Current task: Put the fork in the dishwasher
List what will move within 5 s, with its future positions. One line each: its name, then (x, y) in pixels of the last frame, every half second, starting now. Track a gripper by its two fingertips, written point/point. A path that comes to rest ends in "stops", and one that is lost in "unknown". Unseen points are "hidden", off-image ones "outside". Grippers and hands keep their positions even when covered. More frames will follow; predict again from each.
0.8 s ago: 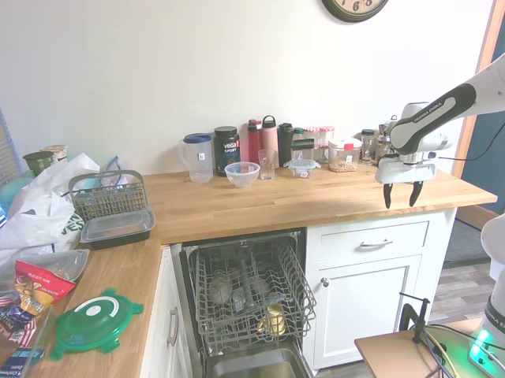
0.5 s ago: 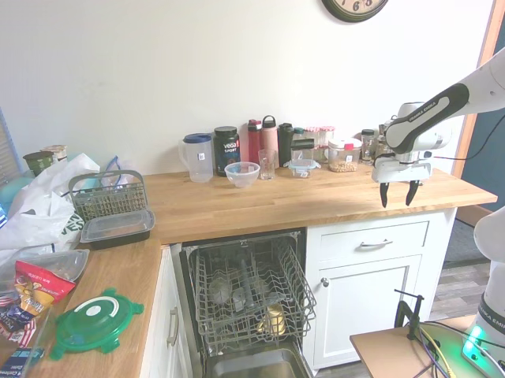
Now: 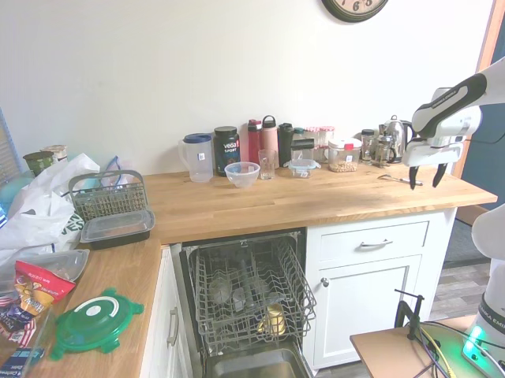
metal fork: (401, 180) (401, 180) (401, 180) (401, 180) (401, 180) (401, 180) (401, 180) (402, 180) (400, 175) (383, 173) (350, 192)
gripper: (435, 188)/(414, 190) (431, 175)/(415, 181) (425, 169)/(413, 176) (420, 174)/(409, 181) (417, 178)/(406, 183) (414, 180)/(406, 184) (411, 181)/(408, 183) (409, 182)/(408, 182) (415, 172)/(414, 172) (384, 172)/(383, 173) (354, 193)/(354, 193)

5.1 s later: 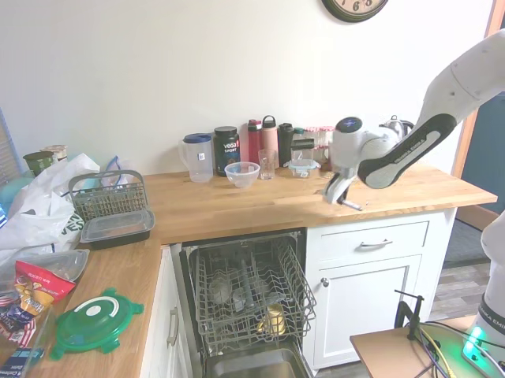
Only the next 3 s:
metal fork: (339, 201) (289, 237) (258, 271) (243, 290) (234, 297) stops
gripper: (343, 200)/(343, 201) (289, 231)/(288, 232) (262, 274)/(262, 274) (251, 290)/(251, 291) (238, 281)/(236, 285) (236, 273)/(229, 284) (228, 260)/(215, 279)

